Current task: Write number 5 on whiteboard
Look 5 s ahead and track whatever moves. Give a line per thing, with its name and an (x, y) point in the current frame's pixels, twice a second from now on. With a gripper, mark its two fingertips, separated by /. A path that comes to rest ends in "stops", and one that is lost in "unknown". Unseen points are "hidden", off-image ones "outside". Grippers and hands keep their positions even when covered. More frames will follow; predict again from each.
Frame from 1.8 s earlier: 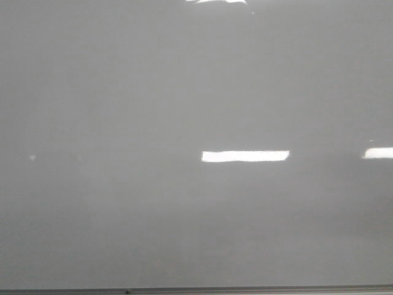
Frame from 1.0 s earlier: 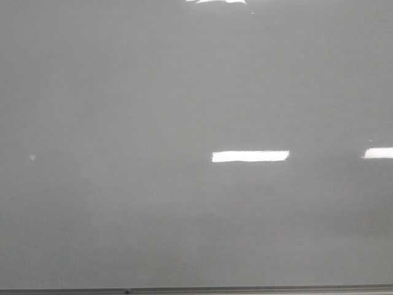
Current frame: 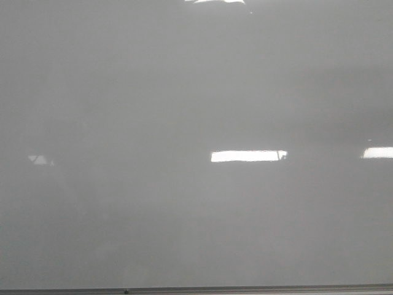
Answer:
white marker with black taped end: hidden hidden hidden hidden hidden hidden (70, 74) (105, 85) (138, 81) (149, 73) (290, 57)
left gripper: outside outside outside outside outside outside (48, 116)/(54, 98) (79, 129)/(85, 106) (113, 127)/(119, 101) (125, 119)/(130, 93) (146, 125)/(148, 69)
right gripper: outside outside outside outside outside outside outside (230, 79)/(195, 52) (204, 88)/(174, 62) (200, 79)/(174, 55) (343, 64)/(320, 37)

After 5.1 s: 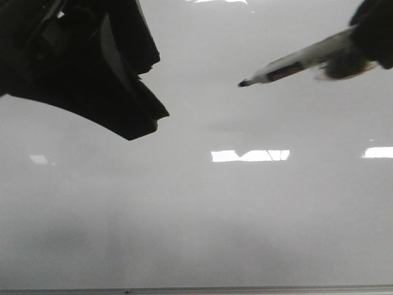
white marker with black taped end: (325, 53) (308, 40) (291, 27) (274, 15) (289, 50) (287, 83) (233, 90) (262, 40) (278, 51) (269, 28) (221, 13)
left gripper: (151, 127)/(152, 63) (151, 116)/(154, 68) (152, 105)/(156, 73) (152, 95)/(157, 79) (152, 95)/(157, 79) (152, 95)/(157, 79) (152, 95)/(157, 79) (153, 95)/(158, 79) (151, 93)/(156, 77) (149, 82)/(157, 64) (163, 52)/(179, 28)
right gripper: (379, 60)/(357, 34) (350, 48)/(333, 26) (321, 36)/(308, 17) (292, 23)/(284, 9) (309, 64)/(303, 42) (308, 102)/(303, 73) (253, 112)/(243, 83) (280, 64)/(274, 45) (298, 77)/(292, 54) (310, 60)/(297, 40) (295, 51)/(273, 30)

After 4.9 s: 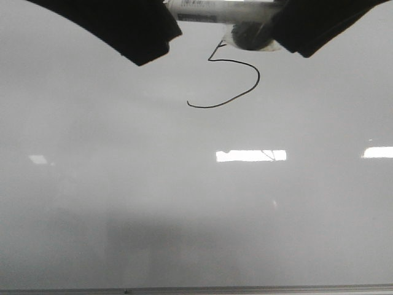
white marker with black taped end: (226, 14) (201, 10) (199, 9) (197, 11) hidden hidden hidden hidden hidden hidden hidden
left gripper: (156, 55)/(172, 32) (187, 37)/(207, 13) (172, 42)/(187, 22) (170, 41)/(185, 20) outside outside outside outside outside outside outside
right gripper: (300, 50)/(278, 29) (278, 53)/(253, 33) (276, 53)/(252, 33) (289, 63)/(258, 42) outside outside outside outside outside outside outside

